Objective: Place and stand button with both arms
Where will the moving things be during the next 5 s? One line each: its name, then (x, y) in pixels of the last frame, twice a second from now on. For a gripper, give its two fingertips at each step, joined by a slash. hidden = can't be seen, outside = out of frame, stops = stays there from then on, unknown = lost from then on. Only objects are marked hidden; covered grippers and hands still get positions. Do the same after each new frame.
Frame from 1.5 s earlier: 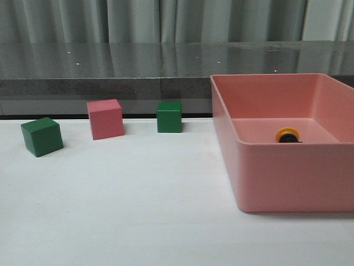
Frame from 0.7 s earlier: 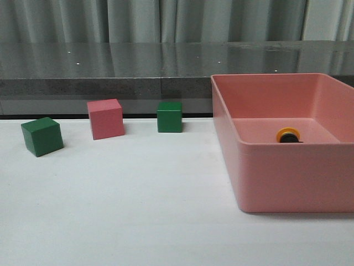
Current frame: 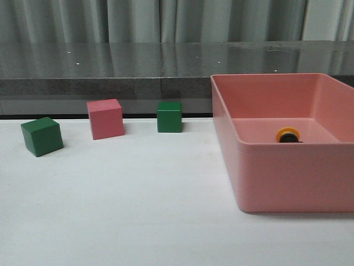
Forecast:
yellow-capped push button: (290, 144) (290, 144) (290, 144) (286, 128) (275, 87) (213, 93) (118, 131) (102, 171) (100, 176) stops
robot's right gripper: outside outside (290, 101)/(327, 100) (281, 145)/(312, 143) (284, 135)/(306, 133) (184, 34)/(202, 29) (114, 142)/(120, 125) (99, 185)/(102, 164) (94, 189)/(100, 162) (106, 71)/(106, 71) outside

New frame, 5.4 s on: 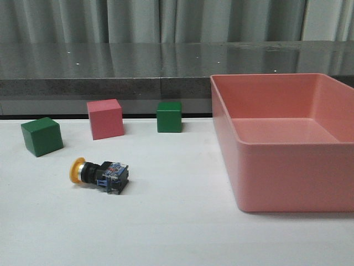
yellow-capped push button: (100, 176) (100, 176) (100, 176) (100, 176) (100, 176) (100, 176) (100, 176) (100, 176) (100, 176) (92, 168) (74, 123)
robot's left gripper: outside outside outside outside outside/(1, 48) (79, 93)/(77, 103) (98, 106)/(92, 116) (100, 131)/(88, 147) (99, 170)/(85, 187) (86, 193)/(77, 202) (58, 125)/(48, 133)

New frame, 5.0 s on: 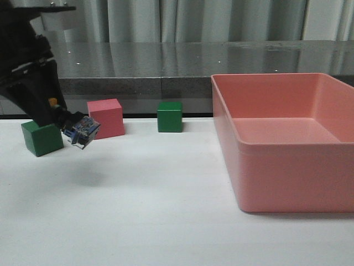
yellow-capped push button: (74, 123) (81, 117) (88, 142) (87, 151) (87, 156) stops
robot's left gripper: (58, 125)/(48, 133) (69, 99)/(55, 110) (83, 121)/(70, 132) (82, 133)/(71, 145) (84, 130)/(66, 149) (52, 91)/(43, 108) outside outside outside outside outside

